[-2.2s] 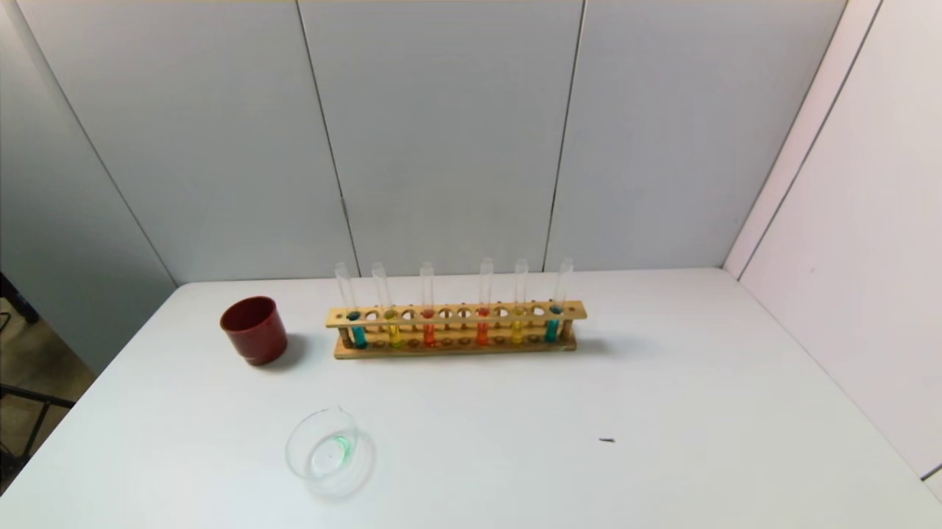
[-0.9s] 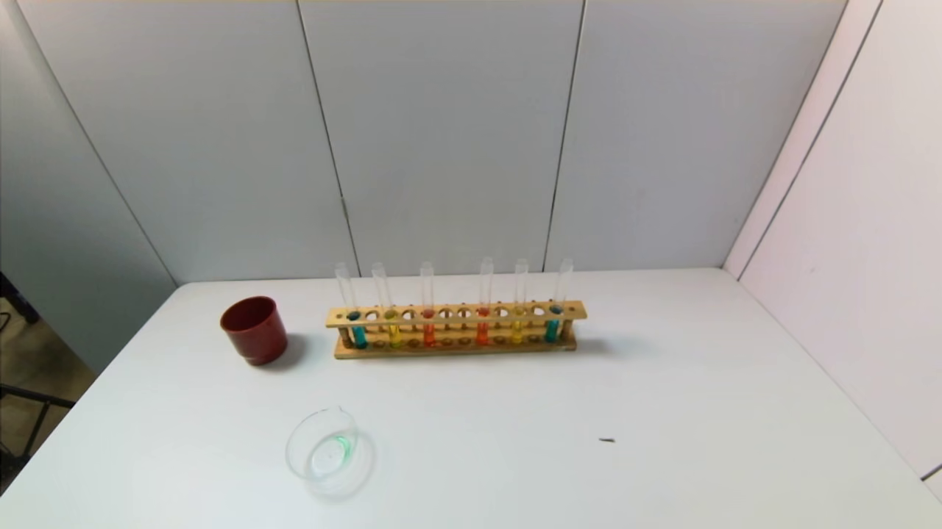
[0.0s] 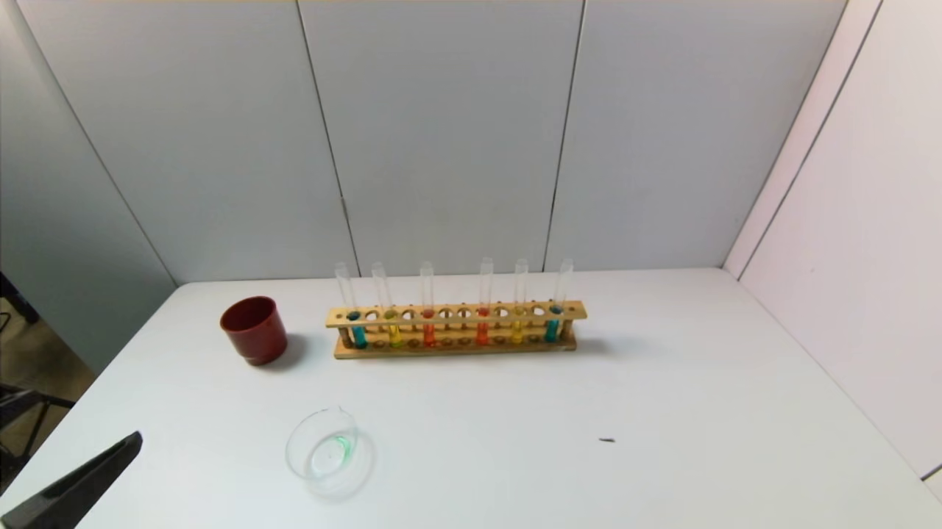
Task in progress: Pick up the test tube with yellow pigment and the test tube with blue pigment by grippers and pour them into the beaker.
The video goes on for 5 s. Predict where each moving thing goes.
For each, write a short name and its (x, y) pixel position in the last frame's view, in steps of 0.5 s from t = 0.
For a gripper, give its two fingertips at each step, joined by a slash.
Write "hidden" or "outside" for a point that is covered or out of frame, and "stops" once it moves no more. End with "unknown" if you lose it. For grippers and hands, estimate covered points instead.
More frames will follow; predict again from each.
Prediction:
test tube with blue pigment: (350, 306) (350, 306) (350, 306) (350, 306) (350, 306) (350, 306) (350, 306) (350, 305) (349, 303) (346, 297) (339, 273)
robot's left gripper: (42, 409)/(133, 444) (168, 328)/(241, 352) (247, 304)/(314, 322) (284, 294)/(345, 307) (305, 285)/(362, 295) (315, 279)/(370, 287) (323, 276)/(365, 282) (345, 282)/(353, 284) (345, 281)/(354, 282) (342, 267)/(351, 268) (338, 250)/(347, 252)

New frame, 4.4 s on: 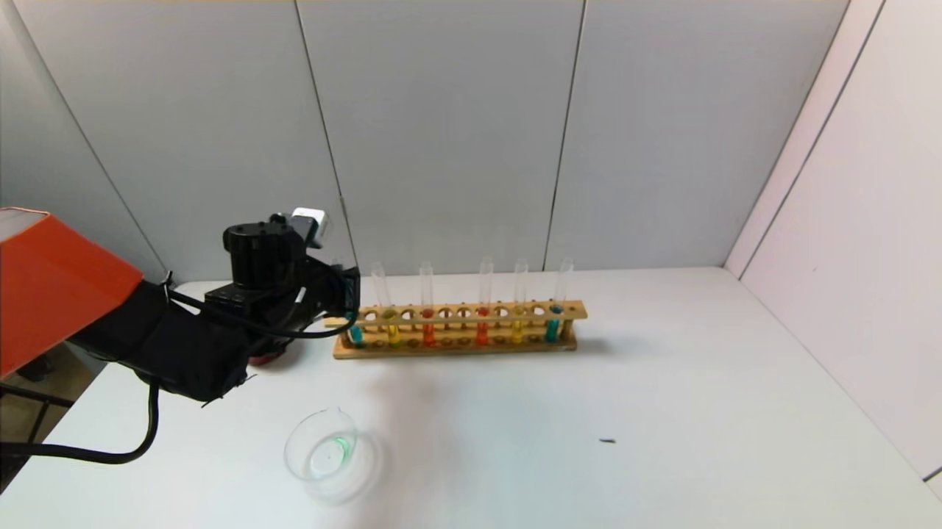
test tube with blue pigment: (347, 301) (340, 278) (333, 254) (316, 234) (276, 266) (223, 329) (202, 374) (195, 413) (203, 445) (214, 470) (220, 481)
robot's left gripper: (344, 271)/(353, 272) (339, 255)/(349, 256) (331, 224)/(341, 225) (316, 198)/(327, 199) (281, 224)/(293, 226) (237, 288)/(250, 292) (229, 330)/(240, 337) (229, 372)/(239, 380) (244, 406)/(251, 417) (269, 434)/(274, 446) (267, 451)/(272, 463)

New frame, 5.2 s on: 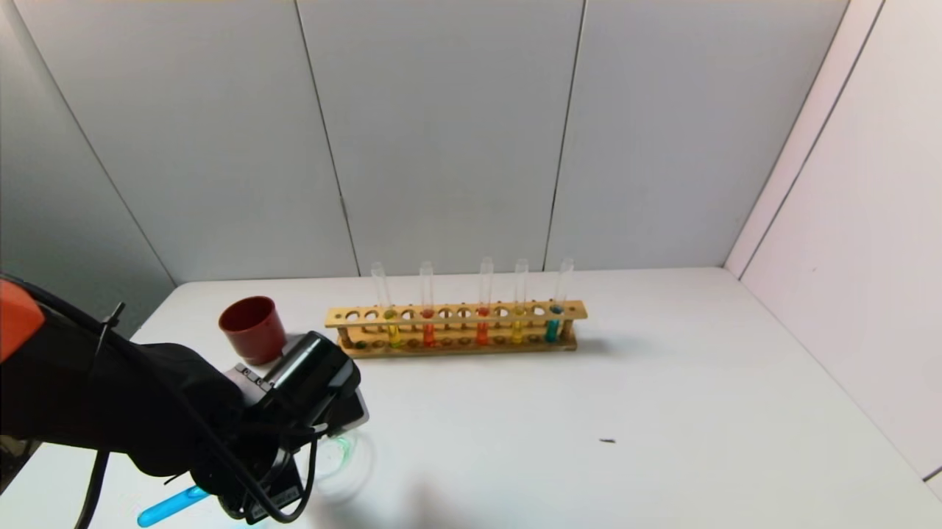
test tube with blue pigment: (224, 480) (224, 474) (224, 470) (222, 463) (219, 454) (217, 444) (218, 437) (222, 433) (225, 433) (224, 435) (218, 453)
robot's left gripper: (273, 449)/(277, 462) (272, 447)/(275, 460) (274, 447)/(276, 459) (272, 441)/(273, 454) (269, 436)/(270, 449) (261, 437)/(260, 451) (269, 428)/(268, 442) (267, 432)/(265, 445) (272, 431)/(270, 444) (268, 433)/(266, 446) (274, 448)/(273, 462)

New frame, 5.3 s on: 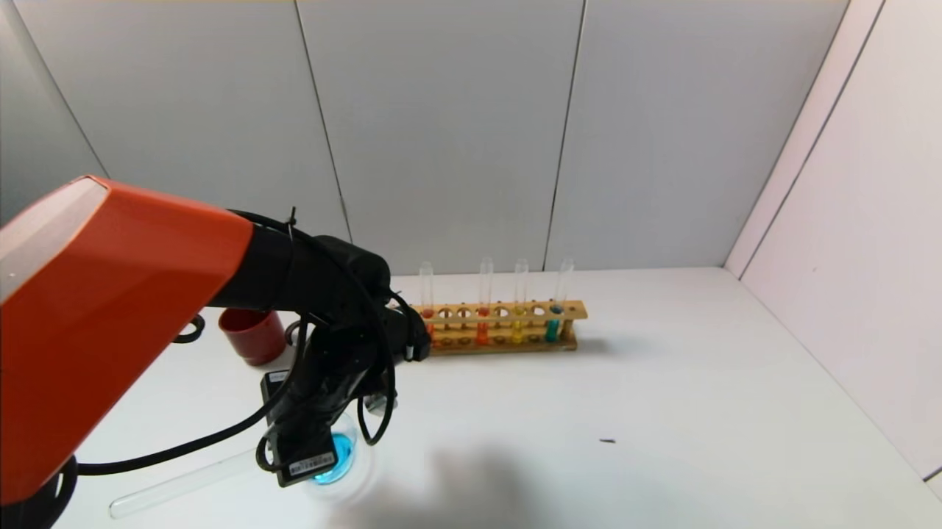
test tube with blue pigment: (212, 475) (184, 450) (189, 400) (197, 348) (206, 300) (225, 276) (239, 263) (243, 280) (247, 298) (255, 304) (256, 304)
robot's left gripper: (276, 451)/(278, 464) (252, 404)/(260, 415) (229, 346)/(241, 353) (212, 296)/(225, 300) (222, 253)/(234, 255) (241, 220)/(252, 221) (243, 228)/(253, 229) (246, 243)/(257, 243) (247, 269)/(257, 269) (231, 267)/(268, 268) (214, 256)/(284, 259)

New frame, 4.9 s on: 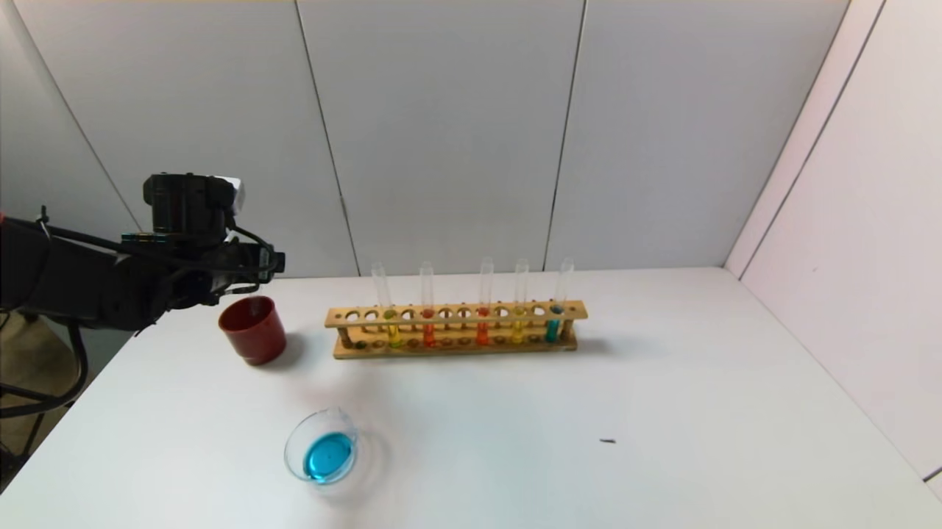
test tube with yellow pigment: (387, 306) (387, 306) (387, 306) (387, 306) (387, 306) (387, 306) (387, 306) (387, 306) (387, 303) (386, 294) (383, 279)
robot's left gripper: (213, 256)/(281, 259) (248, 267)/(322, 269) (293, 293)/(368, 293) (326, 295)/(396, 294) (345, 294)/(411, 294) (348, 284)/(410, 282) (353, 284)/(411, 283) (375, 284)/(394, 284) (381, 284)/(391, 284) (380, 273)/(390, 273) (378, 257)/(388, 258)

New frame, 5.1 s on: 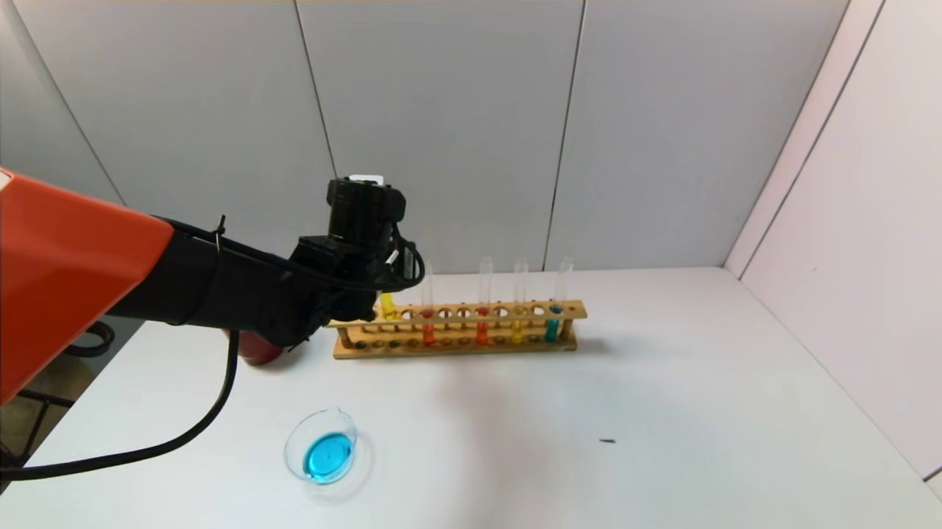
test tube with yellow pigment: (383, 275) (376, 257) (369, 226) (311, 270) (253, 313) (204, 387) (171, 438) (166, 458) (179, 465) (199, 456) (212, 448)
robot's left gripper: (378, 252)/(388, 252) (376, 229)/(387, 229) (368, 200)/(379, 200) (321, 223)/(334, 225) (253, 282)/(267, 285) (212, 354)/(227, 357) (187, 396)/(202, 402) (195, 419)/(207, 428) (214, 433)/(222, 443) (230, 427)/(236, 438) (255, 429)/(259, 441)

